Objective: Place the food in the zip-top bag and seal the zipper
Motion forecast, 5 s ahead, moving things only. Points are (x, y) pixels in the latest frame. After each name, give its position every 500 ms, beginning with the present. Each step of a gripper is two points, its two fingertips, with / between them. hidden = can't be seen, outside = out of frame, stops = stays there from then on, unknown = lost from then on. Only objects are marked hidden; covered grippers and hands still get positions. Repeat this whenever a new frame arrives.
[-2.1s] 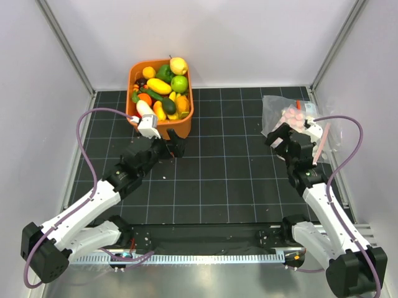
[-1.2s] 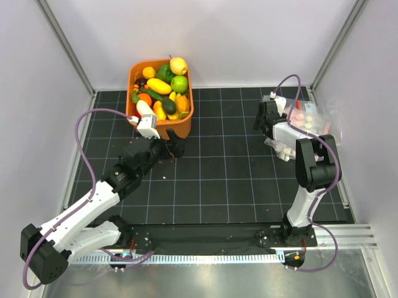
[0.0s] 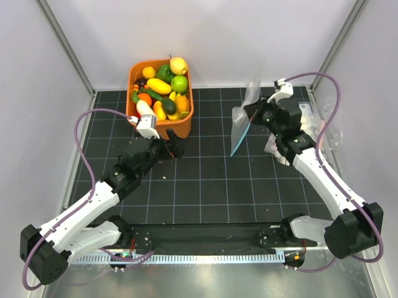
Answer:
clear zip-top bag with blue zipper: (244, 119) (235, 139) (226, 159) (225, 162) (226, 161) (216, 161) (201, 162) (194, 171) (194, 176) (193, 182) (192, 188)
robot's left gripper: (166, 140)/(186, 139) (163, 138)/(184, 138) (161, 140)/(182, 139) (172, 149)/(192, 147) (178, 151)/(197, 150) (180, 148)/(200, 148) (189, 150)/(207, 152) (189, 147)/(206, 149) (193, 150)/(201, 150) (193, 150)/(201, 150) (194, 153)/(201, 153)
robot's right gripper: (246, 107)/(246, 107) (232, 133)/(232, 133) (214, 142)/(231, 139) (249, 146)/(259, 150) (249, 155)/(255, 157) (245, 152)/(245, 153) (217, 149)/(217, 149) (211, 154)/(211, 154) (205, 161)/(205, 160) (206, 158)/(206, 158) (208, 157)/(208, 156)

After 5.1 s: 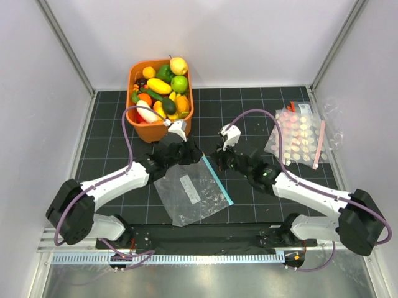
clear zip-top bag with blue zipper: (192, 190) (192, 190) (192, 190) (191, 190) (188, 190) (184, 190) (189, 183) (192, 178) (192, 180) (192, 184) (191, 179)
robot's left gripper: (192, 154)/(202, 153) (187, 158)/(206, 156) (188, 169)/(204, 167) (189, 173)/(204, 170) (192, 171)/(207, 167) (190, 161)/(207, 158) (187, 156)/(205, 154) (192, 159)/(211, 160) (197, 159)/(213, 161) (205, 160)/(205, 160) (203, 157)/(203, 157)
robot's right gripper: (212, 154)/(213, 154) (213, 160)/(222, 159) (211, 170)/(218, 170) (209, 174)/(215, 174) (206, 178)/(210, 178) (204, 178)/(205, 178) (208, 172)/(208, 171) (210, 173)/(211, 173) (208, 175)/(208, 175) (203, 178)/(211, 173) (209, 172)/(217, 168)

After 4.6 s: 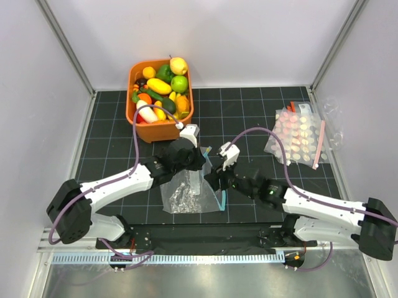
clear zip-top bag with blue zipper: (192, 183) (191, 177) (202, 163) (210, 130) (210, 144) (208, 147) (206, 149) (205, 149) (206, 148) (213, 145) (219, 139)
robot's left gripper: (204, 159)/(204, 159) (202, 155)/(202, 155) (191, 153)/(206, 155) (190, 153)/(208, 156) (187, 154)/(206, 157) (186, 154)/(205, 156) (196, 157)/(197, 157) (197, 156)/(197, 156) (199, 158)/(199, 158) (203, 158)/(204, 158) (201, 153)/(201, 153)
robot's right gripper: (205, 176)/(214, 170) (210, 175)/(218, 170) (223, 164)/(223, 164) (224, 131)/(224, 130) (214, 153)/(214, 153) (209, 155)/(209, 154) (207, 157)/(207, 157) (222, 147)/(227, 146) (213, 150)/(226, 146) (234, 142)/(235, 142) (232, 142)/(233, 142)

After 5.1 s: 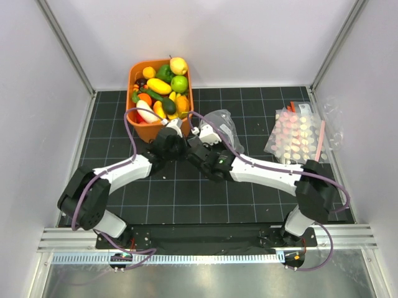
clear zip-top bag with blue zipper: (217, 138) (216, 143) (215, 144) (212, 149) (212, 149) (212, 148) (212, 148) (213, 148) (220, 146) (227, 144) (228, 145)
robot's left gripper: (197, 153)/(197, 153) (195, 158)/(195, 158) (195, 159)/(195, 159) (196, 158)/(196, 158) (198, 158)/(198, 158) (198, 156)/(198, 156) (199, 156)/(199, 156) (199, 156)/(200, 156) (200, 157)/(200, 157) (208, 163)/(208, 163) (193, 155)/(205, 155)
robot's right gripper: (230, 145)/(230, 145) (221, 149)/(229, 145) (221, 149)/(226, 147) (218, 152)/(218, 152) (221, 150)/(226, 148) (205, 162)/(216, 155) (197, 165)/(206, 160) (205, 157)/(214, 153) (217, 146)/(217, 146) (239, 141)/(240, 140) (239, 143)/(241, 143)

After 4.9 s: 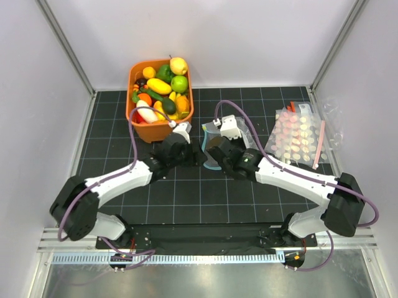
clear zip-top bag with blue zipper: (228, 144) (228, 149) (228, 149) (225, 147) (223, 148) (217, 151) (210, 154) (207, 155) (208, 152) (212, 144) (227, 141)
white radish with green leaves: (144, 109) (144, 109) (144, 109) (146, 112) (149, 115) (158, 122) (170, 130) (192, 135) (207, 142) (211, 153) (229, 150)
robot's left gripper: (194, 157)/(206, 157) (171, 146)/(190, 144) (141, 109)/(162, 98) (133, 117)/(151, 107) (143, 122)/(152, 116) (151, 113)/(162, 107) (166, 133)/(176, 132) (194, 136)/(204, 141) (199, 138)/(214, 149) (191, 134)/(211, 146) (166, 115)/(189, 112)
robot's right gripper: (240, 143)/(241, 143) (236, 148)/(237, 148) (234, 148)/(235, 148) (233, 147)/(234, 146) (232, 147)/(233, 147) (227, 149)/(228, 149) (215, 156)/(216, 156) (209, 151)/(210, 151) (209, 149)/(210, 149) (219, 143)/(220, 143) (242, 131)/(242, 131)

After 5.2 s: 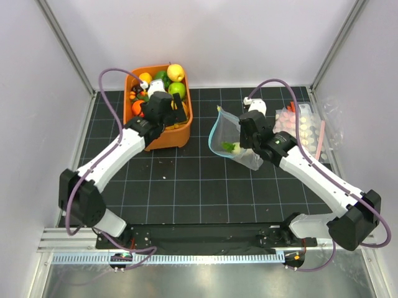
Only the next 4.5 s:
robot's left gripper: (160, 118)/(182, 113) (159, 128)/(181, 125) (158, 128)/(179, 126) (167, 130)/(171, 129) (151, 113)/(175, 109) (153, 131)/(175, 132) (163, 131)/(168, 131) (164, 119)/(164, 119) (151, 113)/(173, 110) (161, 118)/(172, 117)

